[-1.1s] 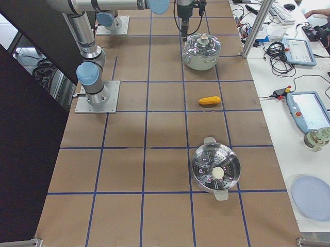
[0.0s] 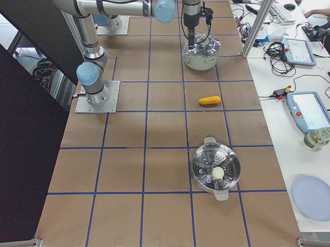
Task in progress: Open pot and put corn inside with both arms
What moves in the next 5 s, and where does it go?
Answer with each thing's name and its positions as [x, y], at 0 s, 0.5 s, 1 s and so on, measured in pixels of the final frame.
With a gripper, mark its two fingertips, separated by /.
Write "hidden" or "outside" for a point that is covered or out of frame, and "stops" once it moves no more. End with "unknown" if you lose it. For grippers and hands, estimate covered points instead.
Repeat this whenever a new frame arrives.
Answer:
yellow corn cob: [210, 101] [210, 101] [210, 101] [210, 96] [210, 91] [207, 69] [204, 47] [203, 46] [202, 51] stops
glass pot lid: [203, 44] [203, 44] [203, 44] [203, 43] [204, 41] hidden hidden hidden [188, 24] stops
right gripper: [191, 49]/[191, 46] [203, 76]/[203, 72] [216, 103]/[214, 98] [214, 99]/[213, 94] [212, 95]/[212, 90] [209, 73]/[208, 68] [205, 51]/[205, 46] [204, 49]/[203, 45] [204, 53]/[203, 48] [205, 48]/[204, 43] [194, 41]/[194, 37]
left gripper: outside outside [206, 41]/[204, 37] [205, 40]/[204, 36] [205, 39]/[204, 35] outside outside outside [189, 13]/[188, 9] outside outside

